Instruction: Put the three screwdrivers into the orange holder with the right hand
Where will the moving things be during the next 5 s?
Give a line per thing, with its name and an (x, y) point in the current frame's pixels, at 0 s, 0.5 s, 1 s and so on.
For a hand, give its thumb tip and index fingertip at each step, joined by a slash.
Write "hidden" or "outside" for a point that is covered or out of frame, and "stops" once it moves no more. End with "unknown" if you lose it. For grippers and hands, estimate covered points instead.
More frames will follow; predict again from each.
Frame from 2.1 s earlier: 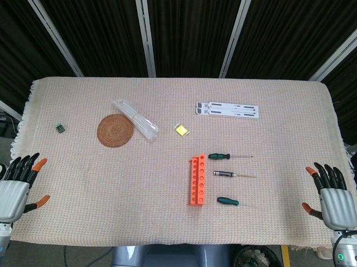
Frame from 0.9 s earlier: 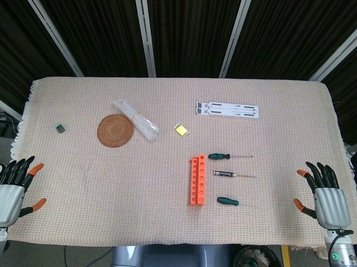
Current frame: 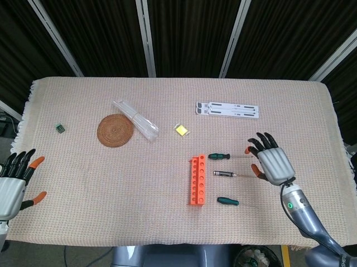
green and black screwdriver: (228, 156) (228, 156) (228, 156) (228, 156) (227, 157) (227, 157) (227, 157) (226, 155) (218, 150) (211, 148) (206, 149)
left robot hand: (46, 192)/(44, 157) (47, 191)/(46, 156) (47, 191)/(46, 156) (47, 191)/(45, 156) (46, 191)/(44, 156) (45, 191)/(44, 156) (45, 191)/(43, 157) (46, 191)/(44, 156) (51, 190)/(51, 156) (55, 190)/(55, 155) (54, 190)/(55, 156)
right robot hand: (252, 165)/(245, 152) (237, 159)/(230, 147) (226, 161)/(220, 148) (221, 162)/(216, 151) (220, 164)/(215, 153) (220, 164)/(215, 155) (219, 163)/(216, 155) (219, 160)/(218, 152) (216, 152)/(217, 141) (211, 149)/(212, 137) (206, 151)/(207, 138)

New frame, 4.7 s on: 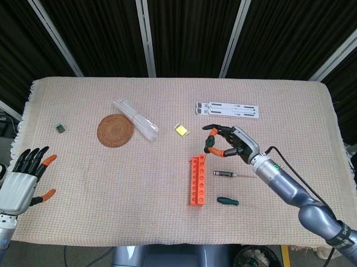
green and black screwdriver: (209, 147) (204, 150) (205, 149) (205, 150) (203, 154) (201, 161) (200, 164) (198, 163) stops
right robot hand: (209, 149)/(210, 136) (204, 152)/(205, 140) (205, 151)/(206, 139) (205, 152)/(206, 140) (202, 157)/(203, 146) (200, 165)/(199, 154) (199, 168)/(197, 158) (202, 166)/(201, 143) (220, 162)/(218, 142) (229, 169)/(226, 156) (225, 176)/(221, 164)

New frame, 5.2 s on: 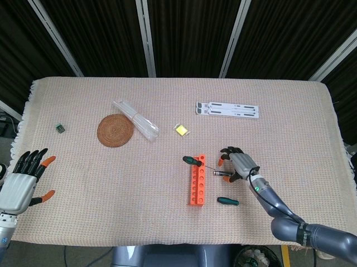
black and silver screwdriver: (231, 175) (231, 175) (231, 175) (231, 175) (231, 175) (232, 174) (237, 171) (243, 165) (245, 158) (245, 159) (226, 166)
left robot hand: (55, 191)/(55, 157) (55, 191)/(55, 157) (55, 191)/(55, 157) (54, 190)/(55, 156) (55, 191)/(56, 157) (54, 192)/(55, 157) (54, 192)/(54, 158) (55, 192)/(55, 158) (55, 192)/(56, 158) (53, 190)/(54, 155) (52, 185)/(52, 150)
right robot hand: (223, 177)/(219, 166) (222, 179)/(219, 169) (221, 178)/(219, 170) (220, 177)/(219, 171) (221, 177)/(218, 171) (222, 177)/(220, 171) (228, 174)/(226, 168) (237, 166)/(236, 160) (244, 160)/(243, 153) (245, 161)/(243, 153) (227, 169)/(225, 160)

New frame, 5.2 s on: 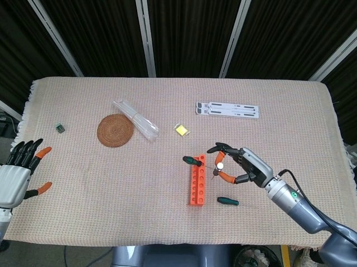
black and silver screwdriver: (218, 170) (200, 166) (195, 165) (198, 167) (201, 166) (200, 166) (200, 168) (200, 171) (197, 175) (195, 172) (195, 172)
right robot hand: (219, 173)/(216, 164) (201, 167)/(198, 159) (196, 167)/(194, 158) (199, 169)/(196, 159) (202, 169)/(199, 160) (200, 168)/(197, 159) (200, 170)/(198, 161) (200, 173)/(199, 165) (200, 176)/(196, 166) (200, 177)/(194, 158) (224, 177)/(217, 161)

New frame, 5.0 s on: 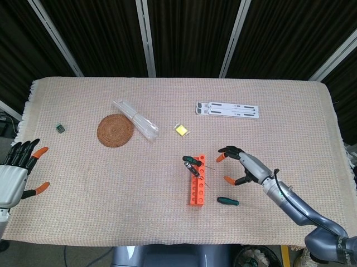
teal-handled screwdriver: (233, 202) (233, 202) (233, 202) (233, 202) (233, 202) (233, 202) (233, 199) (234, 189) (233, 178) (233, 173) (230, 179)
right robot hand: (224, 177)/(217, 161) (237, 192)/(229, 176) (232, 204)/(224, 189) (229, 205)/(222, 192) (226, 207)/(220, 193) (225, 206)/(220, 195) (225, 203)/(221, 194) (227, 192)/(225, 182) (230, 182)/(228, 170) (233, 177)/(231, 165) (230, 182)/(228, 170)

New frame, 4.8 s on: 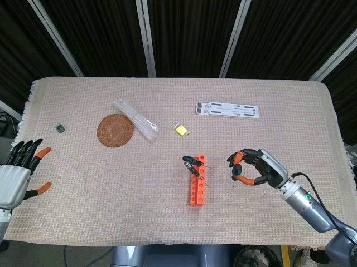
teal-handled screwdriver: (236, 174) (220, 187) (203, 182) (196, 183) (193, 183) (195, 183) (196, 182) (195, 183) (196, 187) (194, 191) (194, 191)
left robot hand: (51, 183)/(51, 148) (54, 182)/(55, 147) (53, 179)/(53, 144) (52, 175)/(51, 140) (52, 176)/(51, 140) (53, 176)/(52, 141) (54, 176)/(53, 141) (54, 176)/(53, 141) (54, 176)/(53, 141) (53, 177)/(53, 141) (51, 179)/(50, 143)
right robot hand: (237, 177)/(235, 164) (221, 191)/(219, 178) (203, 187)/(201, 175) (196, 188)/(194, 176) (193, 188)/(191, 177) (194, 187)/(193, 176) (195, 186)/(194, 175) (195, 187)/(194, 176) (196, 190)/(196, 177) (201, 187)/(197, 167) (216, 169)/(211, 156)

